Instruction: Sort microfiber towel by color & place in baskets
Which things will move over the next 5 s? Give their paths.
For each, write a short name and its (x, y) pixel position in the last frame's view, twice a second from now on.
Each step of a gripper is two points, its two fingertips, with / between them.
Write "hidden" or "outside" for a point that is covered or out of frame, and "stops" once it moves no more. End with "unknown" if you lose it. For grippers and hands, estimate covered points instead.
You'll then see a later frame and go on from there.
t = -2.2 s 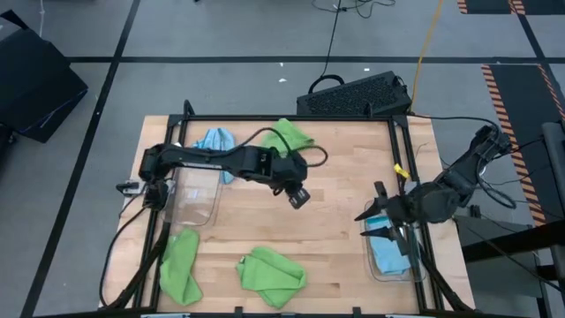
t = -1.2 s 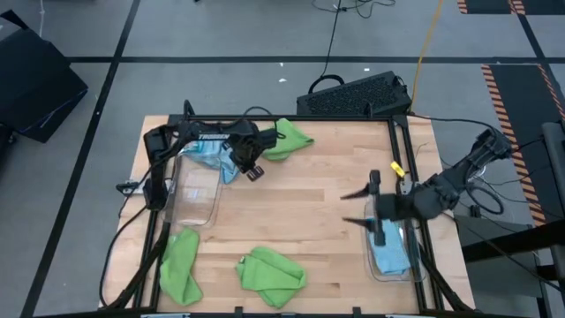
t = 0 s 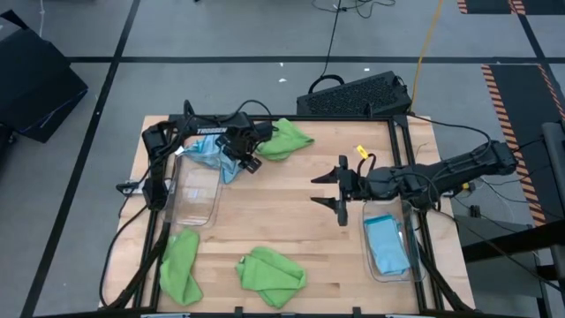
blue towel with white tag: (214, 155) (214, 155) (214, 156) (258, 173) (303, 189) (321, 201) (319, 210) (318, 218) (313, 223) (308, 221) (305, 212)
robot's left gripper: (232, 161)/(239, 167) (230, 172)/(238, 177) (238, 175)/(239, 176) (276, 174)/(276, 174) (314, 170)/(315, 170) (319, 179)/(319, 180) (319, 192)/(320, 193) (326, 203)/(326, 204) (312, 233)/(312, 234) (284, 218)/(284, 219) (278, 197)/(279, 198)
robot's right gripper: (311, 197)/(312, 181) (311, 196)/(312, 180) (311, 197)/(312, 181) (328, 202)/(328, 186) (327, 195)/(331, 180) (339, 182)/(346, 170) (327, 197)/(330, 184) (328, 202)/(329, 195) (342, 191)/(342, 191) (350, 219)/(350, 219) (342, 193)/(342, 193)

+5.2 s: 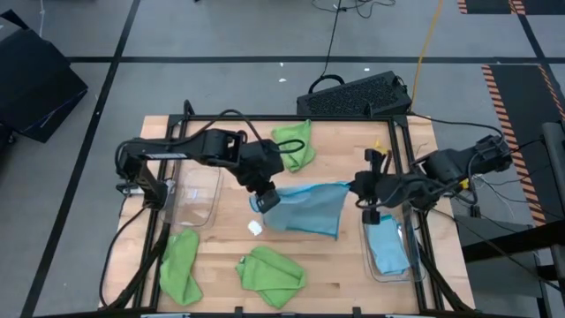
robot's left gripper: (277, 196)/(277, 197) (274, 199)/(274, 200) (274, 187)/(276, 189) (279, 173)/(281, 175) (289, 199)/(290, 203) (290, 210)/(289, 214) (288, 202)/(287, 207) (292, 201)/(289, 211) (289, 204)/(288, 208) (297, 204)/(295, 209) (292, 207)/(292, 212)
robot's right gripper: (344, 187)/(344, 187) (341, 179)/(341, 179) (334, 179)/(334, 178) (327, 164)/(327, 164) (327, 163)/(327, 163) (327, 168)/(327, 168) stops

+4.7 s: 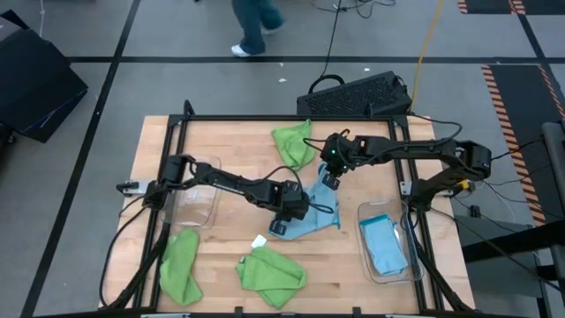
blue towel with white tag: (307, 208) (307, 208) (309, 210) (309, 210) (308, 210) (300, 201) (296, 188) (292, 191) (289, 199) stops
robot's left gripper: (294, 208)/(293, 213) (289, 206)/(290, 210) (292, 206)/(294, 211) (299, 209)/(300, 214) (293, 209)/(294, 212) (285, 197)/(285, 197) (287, 171)/(287, 172) (282, 194)/(282, 194) (282, 207)/(285, 213) (281, 195)/(283, 200) (274, 177)/(275, 181)
robot's right gripper: (325, 169)/(325, 169) (323, 170)/(323, 170) (324, 174)/(324, 174) (325, 175)/(325, 175) (324, 175)/(324, 175) (325, 175)/(325, 175) (325, 166)/(325, 166) (320, 176)/(320, 176) (320, 201)/(320, 201) stops

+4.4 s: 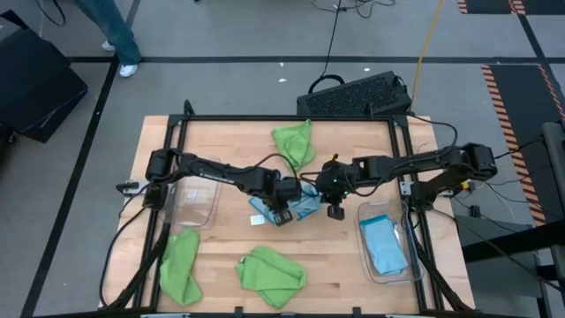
robot's left gripper: (280, 199)/(283, 204) (277, 179)/(278, 183) (262, 196)/(263, 199) (265, 195)/(267, 199) (272, 222)/(274, 226) (270, 192)/(270, 197) (267, 194)/(268, 198) (270, 192)/(271, 197) (274, 192)/(273, 202) (274, 194)/(273, 198) (268, 186)/(268, 187)

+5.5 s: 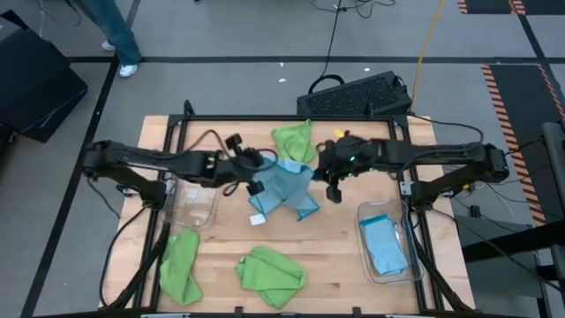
blue towel with white tag: (283, 186) (301, 178) (311, 170) (310, 163) (309, 156) (291, 178) (278, 189) (284, 184) (298, 211) (282, 202) (290, 175)
robot's left gripper: (264, 157)/(264, 157) (267, 139)/(267, 140) (261, 150)/(261, 151) (250, 116)/(250, 117) (257, 132)/(257, 132) (248, 154)/(248, 155) (243, 148)/(243, 148) (255, 165)/(256, 165) (244, 192)/(244, 193) (243, 161)/(243, 161) (247, 145)/(247, 145)
robot's right gripper: (309, 177)/(309, 177) (330, 151)/(330, 151) (343, 160)/(343, 160) (331, 130)/(331, 130) (343, 148)/(343, 148) (345, 159)/(345, 159) (315, 152)/(315, 152) (317, 167)/(317, 167) (363, 203)/(363, 203) (323, 153)/(323, 153) (329, 135)/(329, 135)

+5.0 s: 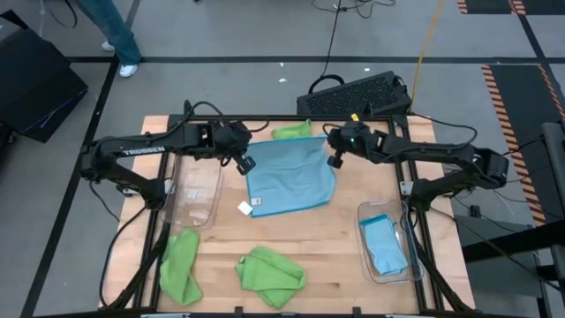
blue towel with white tag: (290, 175) (290, 183) (290, 190) (289, 198) stops
robot's left gripper: (247, 145)/(247, 145) (251, 166)/(251, 167) (254, 190)/(254, 191) (246, 171)/(246, 171) (246, 182)/(246, 182) (238, 184)/(238, 184) (244, 184)/(244, 185) (247, 188)/(247, 188) (252, 195)/(252, 196) (247, 201)/(248, 205) (263, 187)/(265, 197)
robot's right gripper: (329, 135)/(329, 135) (333, 160)/(333, 160) (340, 186)/(340, 186) (333, 198)/(333, 198) (330, 209)/(330, 209) (325, 221)/(325, 221) (326, 225)/(326, 225) (330, 204)/(330, 204) (337, 208)/(337, 208) (336, 215)/(336, 210) (324, 205)/(325, 195)

